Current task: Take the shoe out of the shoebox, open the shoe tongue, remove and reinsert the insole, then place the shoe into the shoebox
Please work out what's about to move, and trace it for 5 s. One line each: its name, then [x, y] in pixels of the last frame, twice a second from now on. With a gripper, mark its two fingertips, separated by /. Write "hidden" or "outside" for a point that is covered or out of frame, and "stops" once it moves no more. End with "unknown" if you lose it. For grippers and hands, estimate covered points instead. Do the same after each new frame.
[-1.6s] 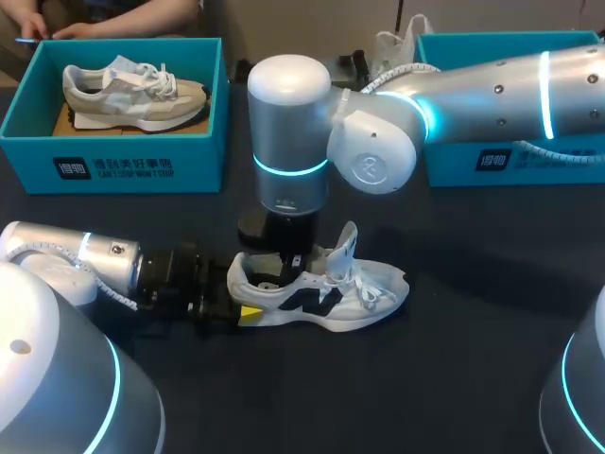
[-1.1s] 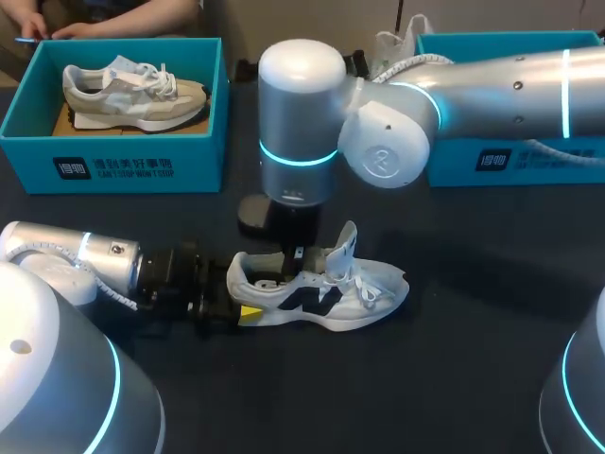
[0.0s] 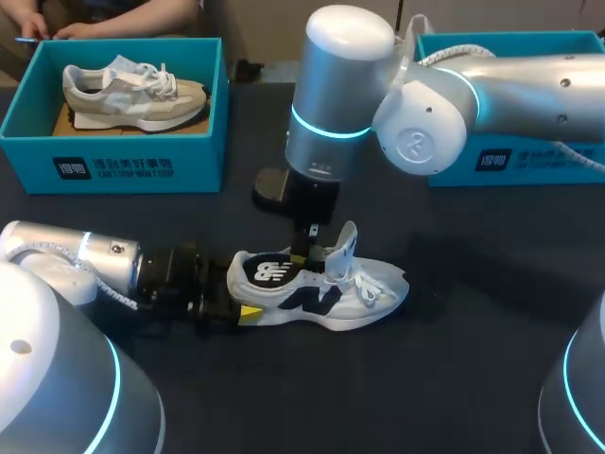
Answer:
black insole: [311, 282] [309, 276] [307, 270] [292, 267] [285, 265] [282, 263] stops
robot's right gripper: [298, 262]/[298, 262] [309, 255]/[309, 255] [300, 248]/[300, 247] [282, 243]/[282, 243] [266, 243]/[266, 242] [266, 251]/[270, 225] [272, 253]/[277, 220] [268, 256]/[275, 235] [269, 259]/[274, 241] [256, 262]/[258, 247] [252, 264]/[252, 257]

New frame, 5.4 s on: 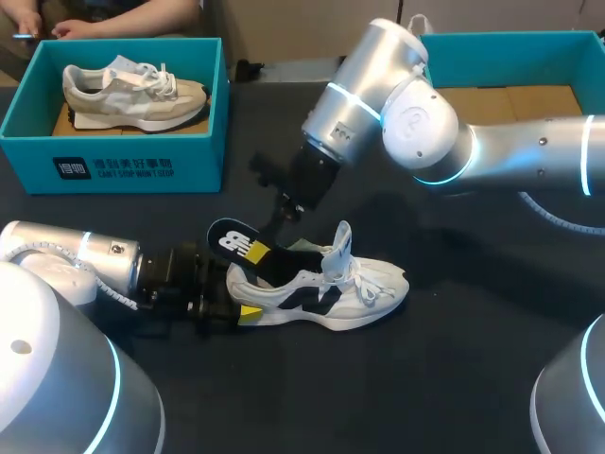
black insole: [280, 261] [269, 248] [270, 224] [268, 193] [265, 162] [262, 131] [263, 116] [265, 102] [268, 93] [272, 94] [286, 97]
robot's right gripper: [251, 262]/[251, 261] [239, 236]/[239, 236] [236, 202]/[236, 202] [239, 193]/[239, 192] [236, 148]/[235, 147] [235, 107]/[235, 106] [235, 91]/[235, 90] [234, 63]/[234, 63] [236, 53]/[236, 53] [236, 52]/[236, 52] [253, 51]/[253, 51]

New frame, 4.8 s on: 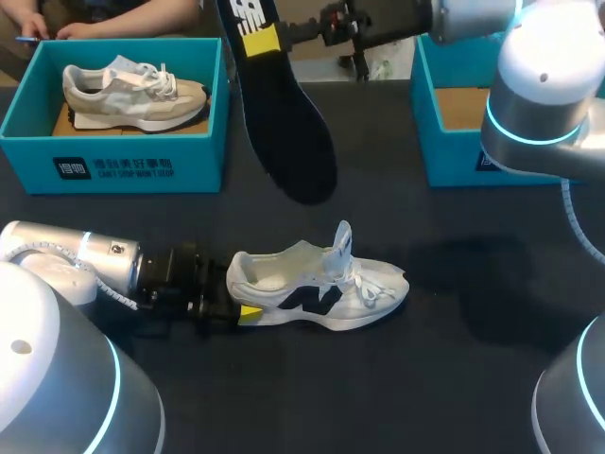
black insole: [280, 94] [295, 103] [306, 104] [331, 119] [346, 149] [346, 174] [350, 179] [360, 171] [358, 166] stops
robot's right gripper: [245, 49]/[245, 49] [260, 52]/[261, 53] [273, 63]/[273, 63] [302, 67]/[302, 68] [325, 90]/[325, 90] [318, 126]/[318, 126] [323, 123]/[323, 124] [336, 118]/[336, 118] [334, 110]/[334, 110] stops

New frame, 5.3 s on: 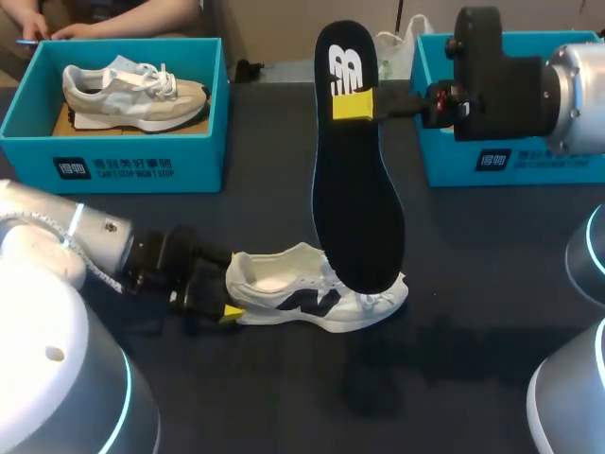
robot's left gripper: [246, 274]/[243, 313] [244, 270]/[239, 309] [232, 261]/[226, 302] [218, 259]/[206, 299] [220, 249]/[210, 292] [224, 253]/[217, 297] [239, 243]/[232, 287] [246, 240]/[239, 284] [247, 240]/[240, 284] [253, 237]/[247, 281] [275, 227]/[271, 270]

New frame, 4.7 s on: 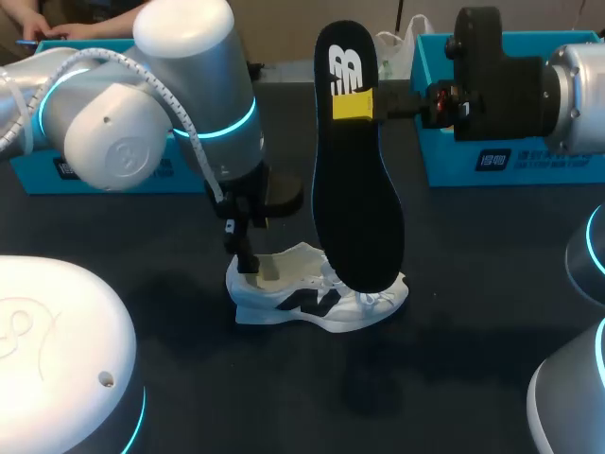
white sneaker with black logo: [317, 289] [317, 289] [317, 289] [317, 289] [314, 289] [306, 283] [298, 277] [298, 275] [310, 274] [326, 280] [331, 288]
robot's left gripper: [260, 230]/[255, 274] [285, 231]/[282, 272] [300, 251]/[299, 274] [299, 266]/[299, 278] [298, 273]/[298, 274] [291, 254]/[290, 255] [296, 257]/[294, 257] [299, 255]/[297, 255] [319, 255]/[317, 255] [338, 263]/[336, 263] [342, 274]/[340, 274]

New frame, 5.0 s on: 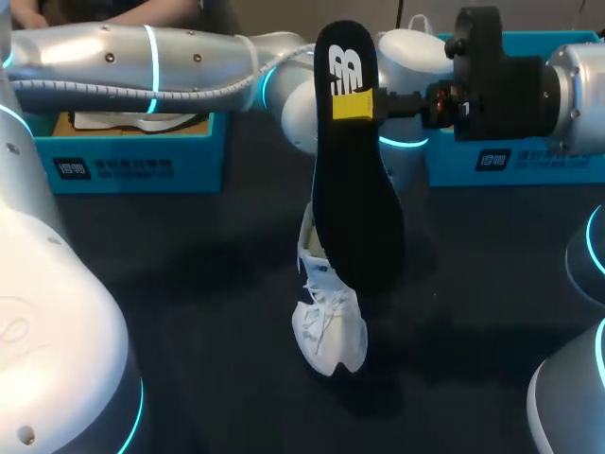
black insole: [357, 163] [357, 163] [357, 163] [383, 152] [432, 152] [460, 150] [462, 147] [461, 135] [452, 122] [436, 113] [421, 104]
robot's left gripper: [342, 274]/[340, 274] [366, 266]/[337, 263] [393, 216]/[342, 218] [390, 176]/[336, 185] [364, 144]/[311, 160] [339, 123]/[291, 147] [331, 126]/[283, 150] [331, 125]/[283, 150] [343, 89]/[307, 128] [334, 86]/[314, 131] [341, 86]/[332, 132]
robot's right gripper: [333, 110]/[333, 110] [333, 110]/[333, 110] [334, 107]/[334, 108] [372, 91]/[372, 92] [430, 92]/[430, 93] [464, 88]/[463, 89] [459, 85]/[458, 87] [454, 82]/[454, 84] [449, 62]/[449, 64] [434, 50]/[433, 52] [407, 52]/[406, 54]

